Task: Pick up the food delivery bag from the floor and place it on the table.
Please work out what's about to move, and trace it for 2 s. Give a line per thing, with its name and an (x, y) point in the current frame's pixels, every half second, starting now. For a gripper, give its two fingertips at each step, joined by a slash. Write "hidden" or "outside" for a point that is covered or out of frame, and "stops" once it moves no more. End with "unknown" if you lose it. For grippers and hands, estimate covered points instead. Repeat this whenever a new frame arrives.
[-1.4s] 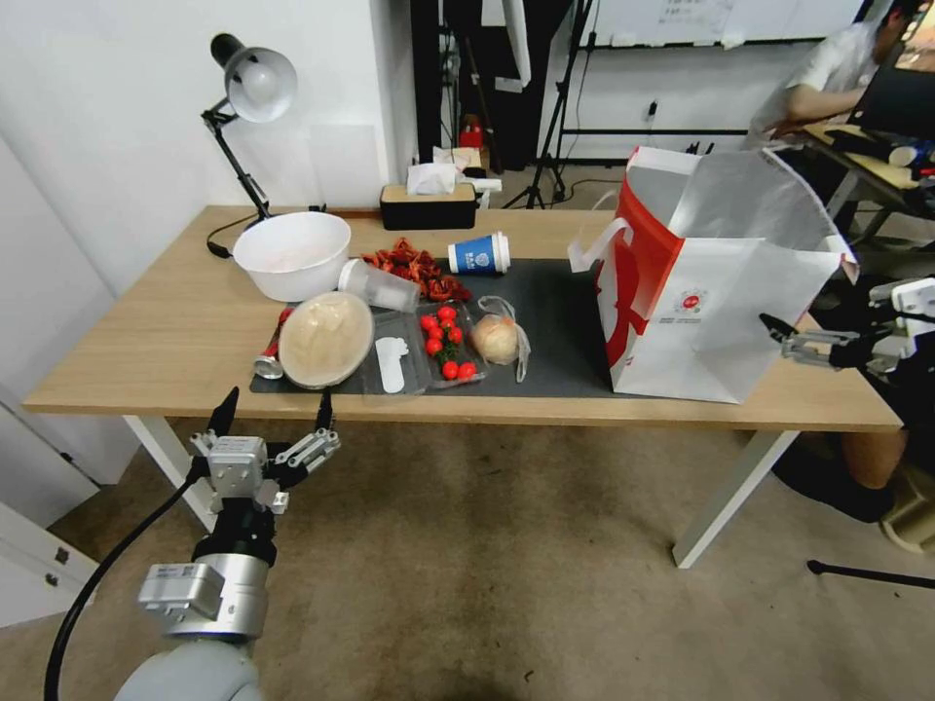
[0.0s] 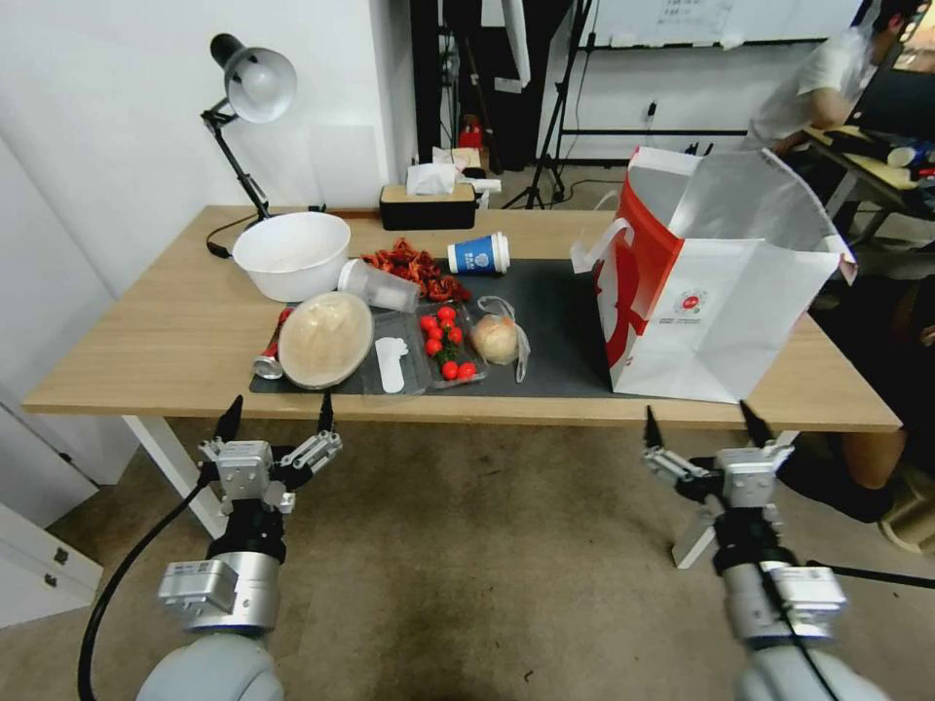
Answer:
robot's left gripper: (247, 397)/(331, 392) (284, 412)/(363, 410) (293, 414)/(371, 413) (286, 416)/(364, 415) (281, 416)/(361, 417)
robot's right gripper: (735, 403)/(646, 409) (668, 413)/(585, 418) (638, 411)/(557, 421) stops

